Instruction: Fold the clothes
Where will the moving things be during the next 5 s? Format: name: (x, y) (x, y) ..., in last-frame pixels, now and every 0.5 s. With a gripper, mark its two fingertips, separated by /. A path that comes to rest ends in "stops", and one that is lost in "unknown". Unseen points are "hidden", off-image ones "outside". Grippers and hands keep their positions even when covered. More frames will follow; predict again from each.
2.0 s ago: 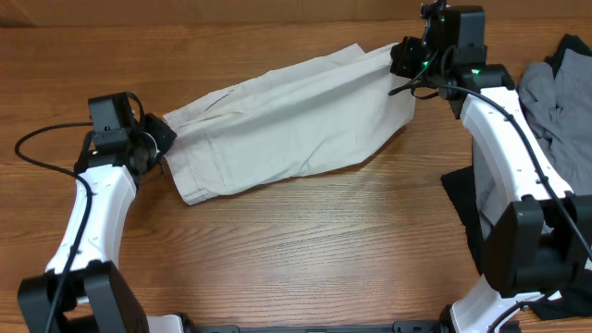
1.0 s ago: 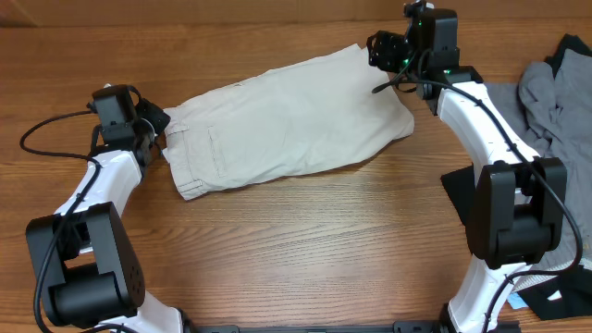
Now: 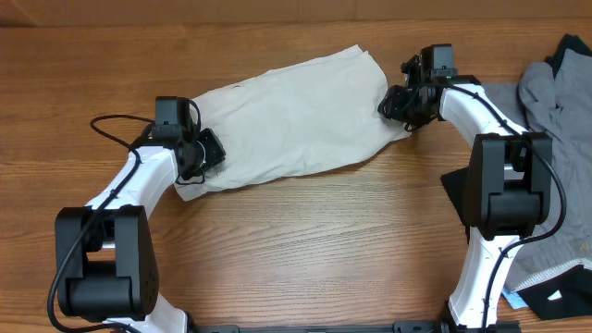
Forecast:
beige shorts: (289, 123) (290, 132) (286, 134) (285, 135) (285, 135) (297, 137) (310, 139) (297, 137) (283, 134) (270, 132) (278, 135)
robot's left gripper: (212, 157)/(221, 151) (195, 158)/(208, 149) (173, 149)/(195, 137) (132, 161)/(166, 135) (165, 156)/(189, 138) (204, 147)/(211, 142) (203, 156)/(203, 155) (183, 121)/(184, 120) (180, 107)/(181, 107) (195, 99)/(195, 98) (211, 96)/(212, 95)
robot's right gripper: (380, 110)/(394, 113) (394, 137)/(404, 140) (390, 148)/(404, 152) (406, 116)/(429, 124) (406, 119)/(429, 127) (406, 117)/(429, 126) (408, 113)/(411, 113) (339, 128)/(339, 128) (286, 154)/(286, 154) (252, 180)/(252, 180) (267, 175)/(267, 175)

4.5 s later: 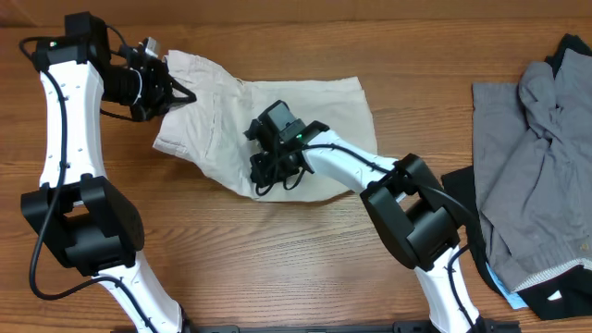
beige shorts: (270, 132) (278, 135) (286, 137) (296, 140) (315, 144) (323, 145) (322, 146) (323, 149) (326, 155) (329, 161) (330, 165)
robot's left gripper: (195, 99)/(195, 98) (211, 96)/(212, 95) (213, 95)/(213, 94) (244, 90)/(245, 90) (312, 107)/(313, 106) (319, 108)/(335, 104) (289, 95)/(307, 91) (278, 97)/(297, 93) (278, 99)/(297, 94) (277, 100)/(296, 95) (284, 67)/(307, 65)
robot's right gripper: (252, 180)/(252, 180) (267, 175)/(267, 175) (383, 130)/(383, 130) (377, 159)/(377, 159) (376, 159)/(377, 159) (376, 159)/(377, 159) (403, 106)/(407, 106) (363, 153)/(379, 154) (359, 156)/(368, 156) (376, 189)/(376, 189) (376, 219)/(377, 219)

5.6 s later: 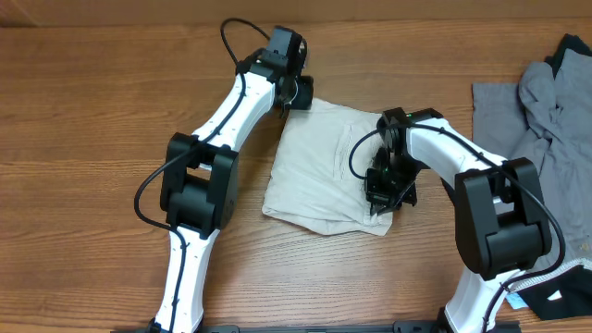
beige shorts: (331, 167) (335, 173) (338, 179) (338, 179) (347, 192) (222, 128) (92, 144) (89, 147) (85, 149) (81, 150) (80, 145)
robot's left gripper: (296, 96)/(312, 96) (258, 166)/(265, 166) (251, 147)/(289, 139) (293, 111)/(327, 107) (331, 144)/(332, 144) (183, 105)/(184, 105) (33, 143)/(33, 142) (3, 145)/(12, 129) (153, 113)/(154, 113) (168, 159)/(168, 159) (154, 120)/(158, 120)
robot's right gripper: (374, 214)/(376, 214) (386, 156)/(388, 156) (408, 128)/(421, 130) (409, 129)/(423, 131) (409, 130)/(423, 132) (410, 131)/(424, 133) (410, 134)/(424, 136) stops

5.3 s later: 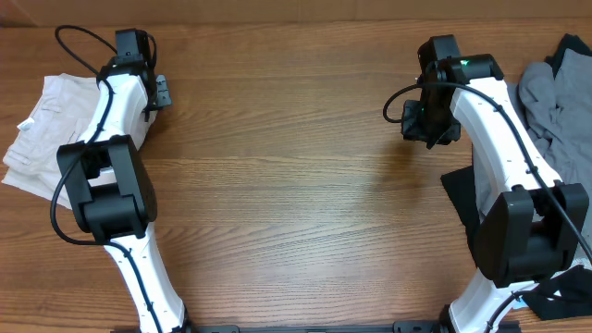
robot's left gripper: (142, 103)/(149, 102) (125, 82)/(155, 77) (207, 123)/(246, 122) (174, 135)/(218, 131) (136, 183)/(194, 172) (141, 186)/(196, 175) (153, 185)/(205, 177) (162, 190)/(211, 185) stops
robot's right gripper: (410, 138)/(426, 140) (393, 127)/(437, 133) (416, 108)/(456, 123) (443, 115)/(488, 131) (426, 164)/(473, 173) (417, 170)/(463, 180) (441, 164)/(495, 168) (425, 182)/(478, 172) (404, 197)/(453, 182) (412, 193)/(463, 183) (413, 193)/(464, 183)

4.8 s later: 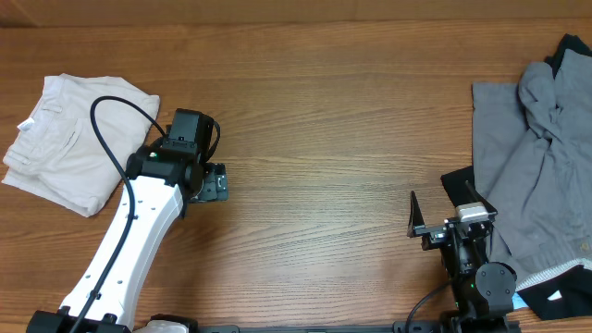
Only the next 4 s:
robot's left gripper: (163, 192)/(211, 187) (162, 195)/(211, 190) (140, 168)/(193, 161) (149, 187)/(201, 186) (162, 196)/(210, 196) stops

